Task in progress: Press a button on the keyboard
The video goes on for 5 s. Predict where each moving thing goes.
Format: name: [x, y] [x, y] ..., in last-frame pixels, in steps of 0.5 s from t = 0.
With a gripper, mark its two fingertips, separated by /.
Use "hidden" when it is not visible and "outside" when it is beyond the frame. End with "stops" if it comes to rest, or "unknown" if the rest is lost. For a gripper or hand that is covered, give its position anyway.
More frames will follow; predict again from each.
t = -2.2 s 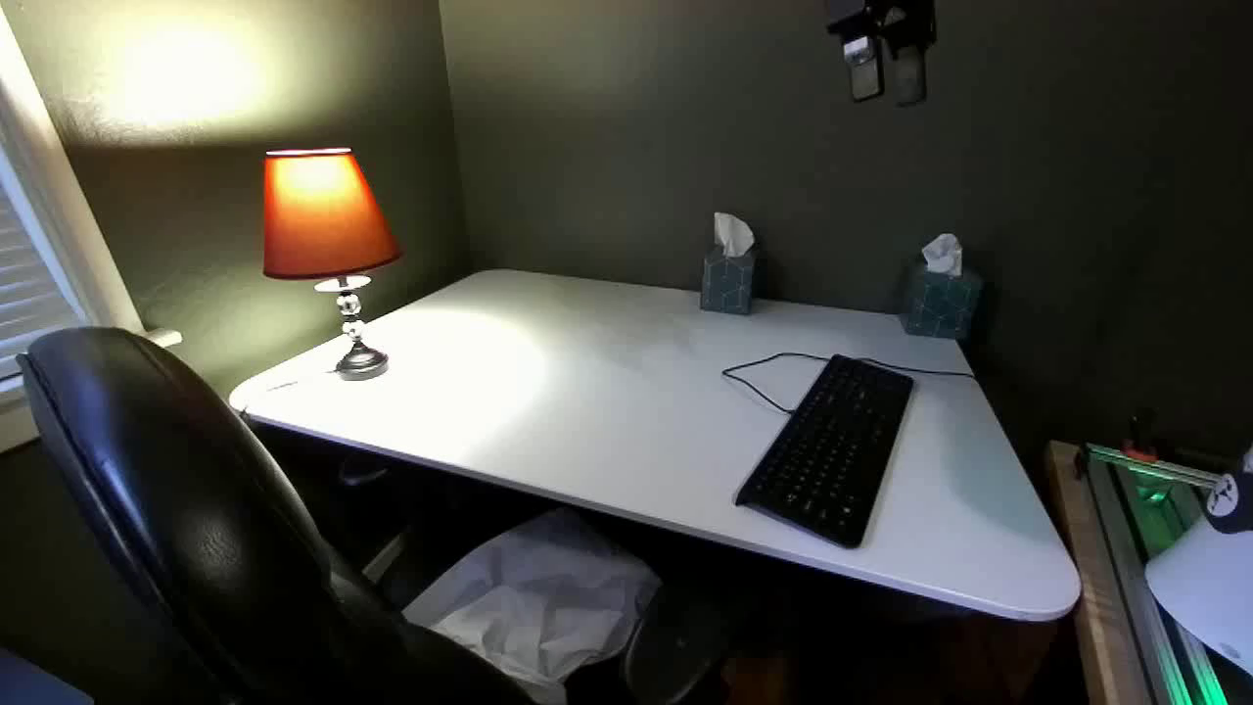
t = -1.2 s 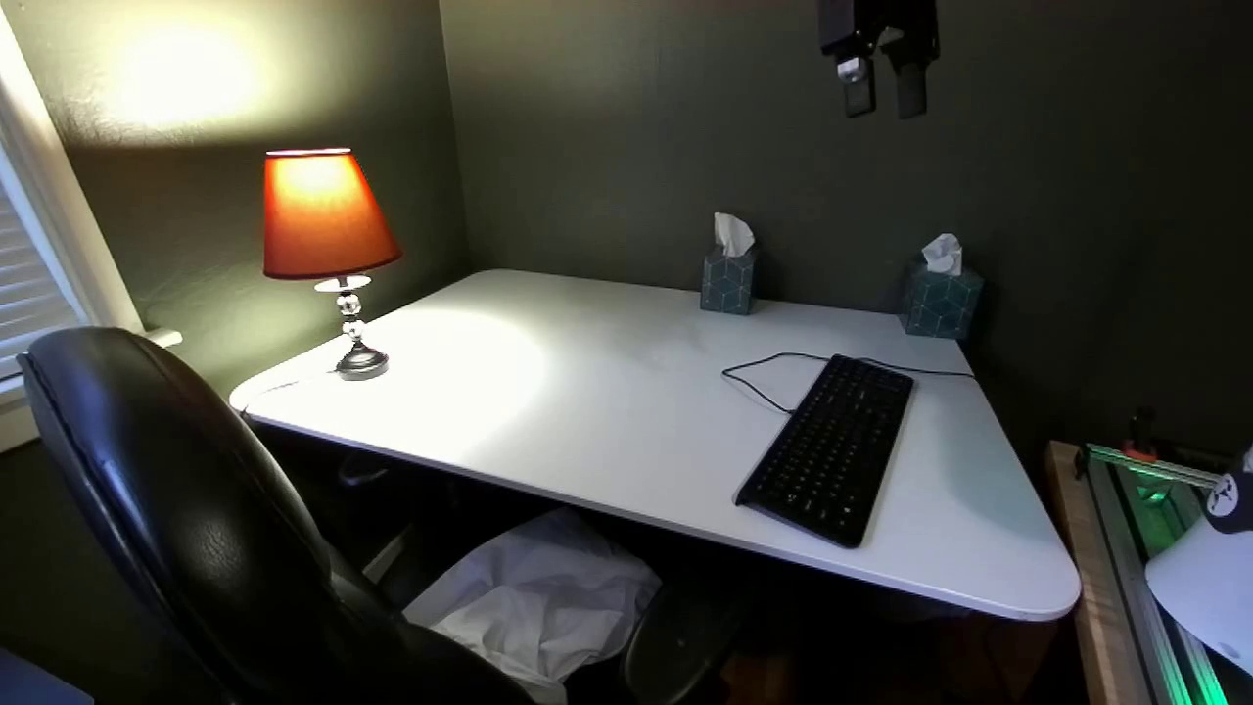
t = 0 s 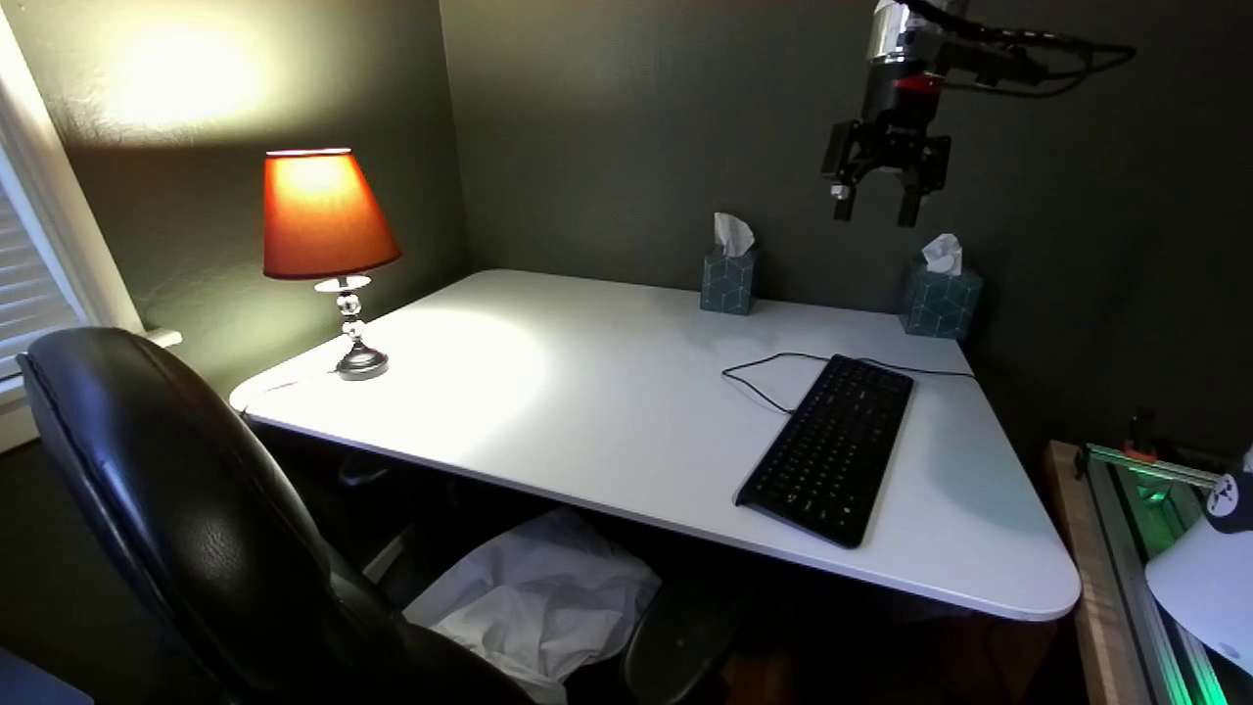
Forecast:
gripper: [904, 227]/[846, 223] [922, 250]/[856, 243] [923, 252]/[857, 246] [919, 281]/[853, 275] [924, 317]/[858, 311] [929, 336]/[866, 334] [935, 351]/[875, 355] [927, 367]/[897, 369] [907, 376]/[906, 376] [903, 385]/[902, 385] [896, 389]/[896, 389]

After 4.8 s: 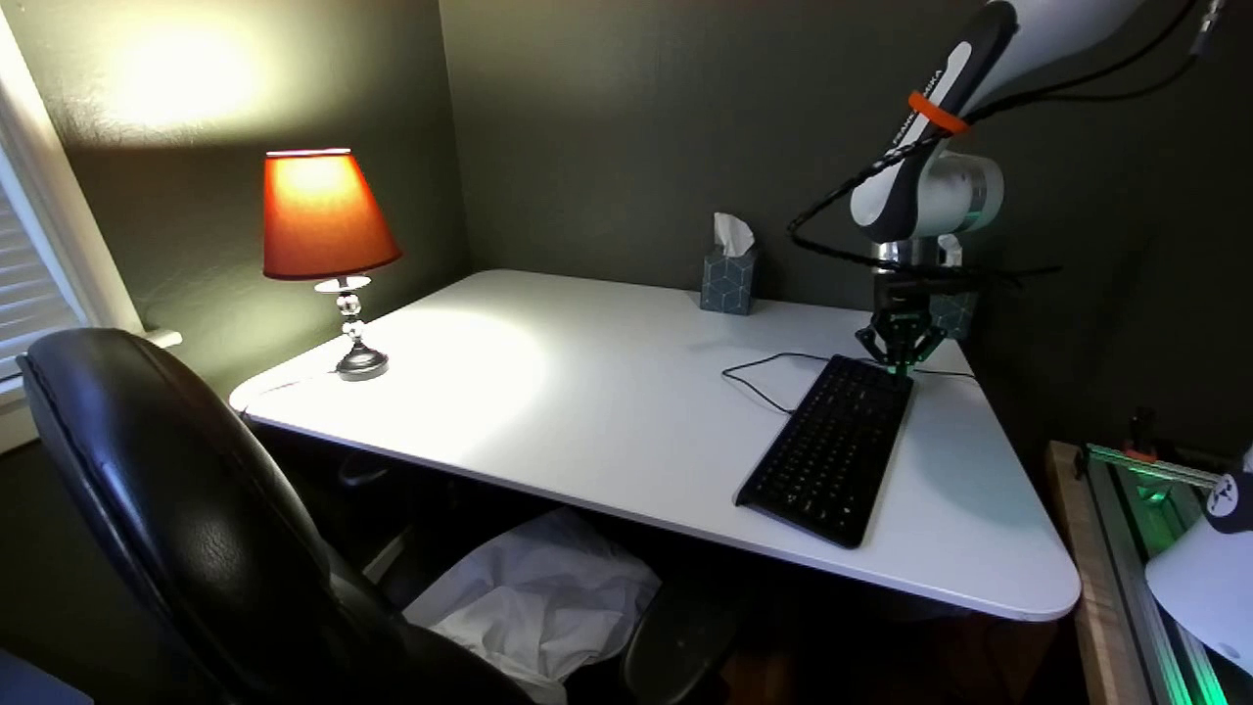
gripper: [900, 388]/[899, 388] [891, 392]/[891, 392] [891, 397]/[891, 397] [892, 397]/[891, 397] [892, 398]/[891, 398] [892, 398]/[891, 398] [892, 398]/[891, 398] [894, 396]/[893, 396] [895, 393]/[895, 393] [904, 389]/[891, 390] [924, 374]/[878, 375]

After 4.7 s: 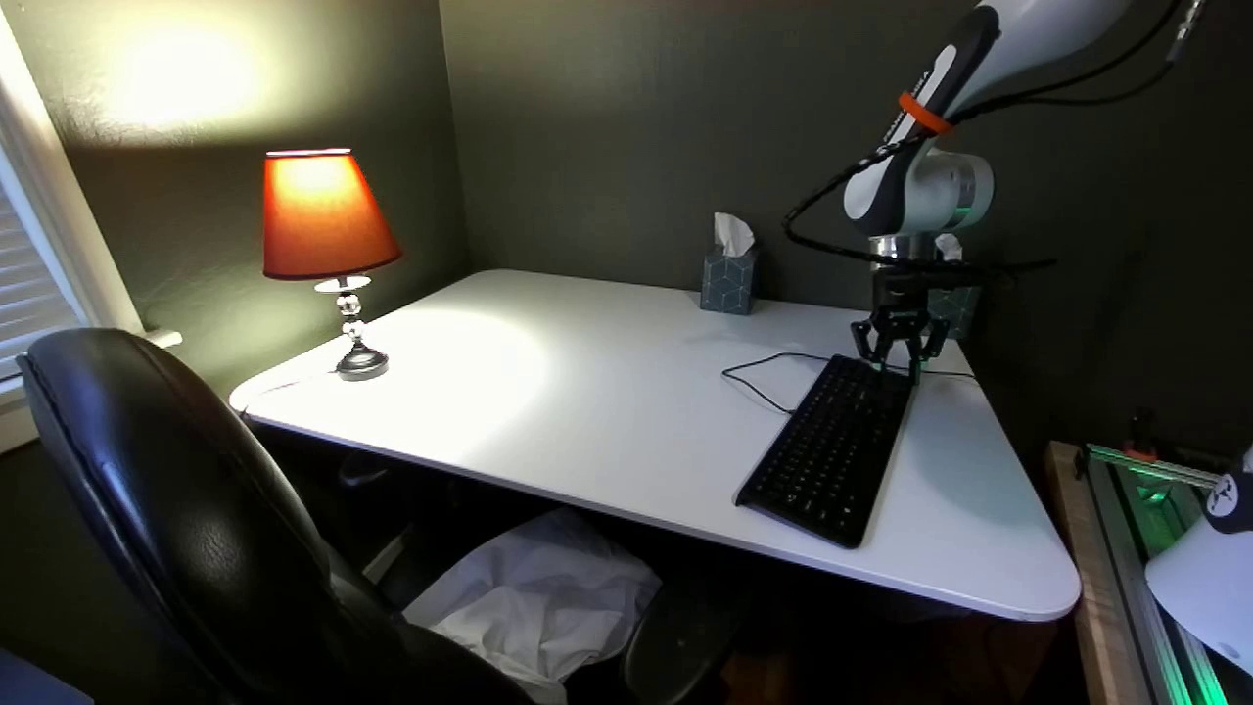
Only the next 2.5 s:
gripper: [914, 384]/[885, 386] [930, 362]/[874, 365] [939, 345]/[885, 349] [952, 325]/[901, 333] [961, 308]/[914, 319] [957, 282]/[911, 294]

